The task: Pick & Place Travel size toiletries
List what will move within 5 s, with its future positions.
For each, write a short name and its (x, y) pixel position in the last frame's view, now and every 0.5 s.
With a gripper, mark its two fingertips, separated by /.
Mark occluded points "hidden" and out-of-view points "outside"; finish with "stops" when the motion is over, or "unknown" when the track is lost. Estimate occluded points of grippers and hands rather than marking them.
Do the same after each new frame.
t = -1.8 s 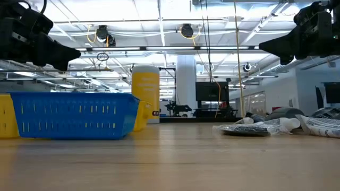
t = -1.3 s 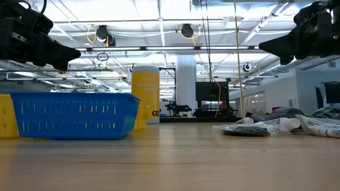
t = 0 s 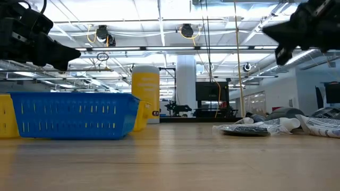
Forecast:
black round item in clear wrapper: (242, 130) (242, 130) (242, 130) (241, 130) (229, 120) (198, 71) (191, 53) (193, 58) (180, 62) (146, 64) (100, 71)
robot's left gripper: (81, 55)/(80, 54) (81, 55)/(80, 54) (84, 51)/(83, 51) (84, 46)/(83, 45) (87, 47)/(86, 46) (104, 40)/(103, 39) (161, 40)/(162, 38) (174, 64)/(182, 48) (183, 64)/(186, 56) (168, 65)/(168, 64) (82, 69)/(82, 68)
robot's right gripper: (265, 38)/(265, 38) (246, 51)/(246, 51) (232, 74)/(231, 76) (227, 122)/(226, 124) (226, 137)/(225, 137) (198, 64)/(198, 64) (193, 50)/(194, 50) (195, 56)/(196, 56) (191, 55)/(192, 55) (190, 51)/(194, 51) (194, 62)/(200, 61)

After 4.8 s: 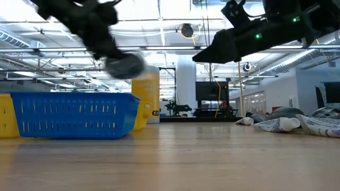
black round item in clear wrapper: (125, 65) (62, 80) hidden hidden hidden hidden hidden hidden hidden hidden hidden
robot's left gripper: (123, 60)/(123, 59) (56, 78)/(56, 78) (60, 90)/(59, 89) (60, 99)/(59, 98) (46, 98)/(46, 98) (39, 101)/(39, 100) (36, 105)/(34, 101) (85, 85)/(85, 81) (139, 55)/(137, 48) (149, 74)/(148, 68) (149, 75)/(148, 69)
robot's right gripper: (193, 60)/(199, 59) (191, 61)/(197, 62) (190, 59)/(195, 60) (190, 60)/(195, 61) (190, 59)/(195, 60) (190, 59)/(195, 61) (190, 59)/(195, 61) (191, 63)/(196, 64) (215, 86)/(222, 87) (240, 119)/(249, 117) (240, 124)/(248, 123)

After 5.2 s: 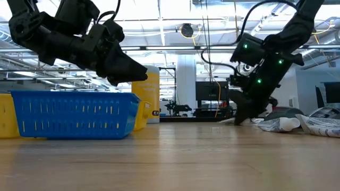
small white tube: (235, 121) (182, 100) (130, 79) (121, 88) hidden hidden hidden hidden hidden hidden hidden
robot's left gripper: (148, 77)/(147, 71) (124, 63)/(126, 58) (102, 64)/(106, 59) (100, 64)/(104, 60) (101, 63)/(104, 59) (101, 63)/(104, 59) (101, 63)/(104, 59) (101, 63)/(104, 59) (101, 63)/(104, 58) (108, 67)/(111, 63) (121, 70)/(124, 68)
robot's right gripper: (234, 122)/(238, 122) (180, 74)/(181, 76) (125, 74)/(126, 75) (125, 92)/(126, 93) (117, 101)/(119, 101) (119, 103)/(120, 103) (120, 105)/(122, 106) (121, 106)/(124, 106) (136, 64)/(138, 67) (228, 73)/(229, 79) (283, 95)/(285, 99)

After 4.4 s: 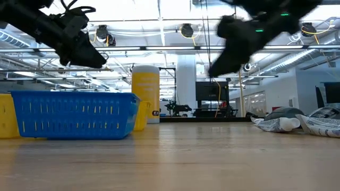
grey bottle: (285, 115) (285, 115) (285, 115) (266, 115) (225, 94) (205, 81) (205, 81) (205, 81) (199, 82) (137, 53) hidden
robot's left gripper: (104, 67)/(108, 63) (121, 69)/(124, 67) (122, 70)/(124, 68) (122, 69)/(125, 67) (144, 44)/(140, 41) (183, 55)/(176, 59) (204, 71)/(199, 84) (203, 75)/(200, 82) (198, 77)/(194, 86) (143, 42)/(136, 42) (101, 76)/(89, 71)
robot's right gripper: (210, 71)/(210, 75) (279, 90)/(280, 94) (280, 101)/(290, 111) (278, 127)/(283, 129) (225, 90)/(224, 95) (204, 91)/(202, 98) (204, 85)/(201, 93) (205, 86)/(201, 94) (208, 84)/(202, 96) (206, 86)/(203, 94) (204, 81)/(201, 91)

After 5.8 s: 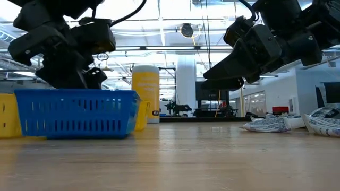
dark navy tube: hidden hidden hidden hidden (253, 117) (197, 90) (193, 80) (188, 75) (187, 76) (166, 58) (71, 39)
robot's left gripper: (105, 111)/(92, 108) (112, 92)/(89, 80) (149, 56)/(145, 51) (156, 74)/(156, 71) (160, 68)/(159, 62) (171, 46)/(172, 35) (169, 69)/(174, 51) (179, 74)/(182, 57) (179, 71)/(179, 70) (161, 53)/(161, 52) (67, 21)/(67, 21)
robot's right gripper: (203, 78)/(200, 88) (207, 79)/(206, 90) (253, 89)/(256, 92) (300, 121)/(301, 117) (261, 121)/(261, 119) (199, 99)/(200, 100) (195, 89)/(198, 86) (192, 86)/(194, 83) (193, 87)/(195, 83) (197, 58)/(200, 58) (196, 52)/(197, 54)

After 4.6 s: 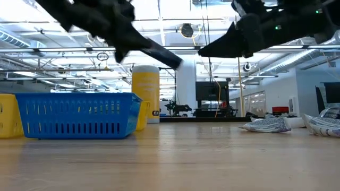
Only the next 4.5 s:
dark navy tube: (160, 53) (49, 36) (20, 63) (0, 89) hidden hidden hidden hidden hidden hidden
blue plastic basket: (78, 116) (78, 116) (78, 116) (78, 116) (78, 116) (78, 116) (84, 116) (90, 116) stops
yellow plastic basket: (11, 116) (11, 116) (11, 116) (11, 116) (11, 116) (11, 116) (14, 115) (18, 115) stops
robot's left gripper: (151, 46)/(151, 46) (46, 20)/(46, 20) outside outside outside (15, 92)/(15, 88) (41, 115)/(41, 115) (48, 109)/(48, 109) (44, 110)/(44, 110) (72, 78)/(72, 78)
robot's right gripper: (198, 53)/(201, 55) (196, 50)/(197, 53) (197, 49)/(197, 53) (197, 49)/(197, 52) (197, 48)/(197, 52) (197, 48)/(197, 53) (197, 48)/(197, 53) (197, 49)/(197, 53) (197, 51)/(197, 56) (179, 90)/(178, 95)

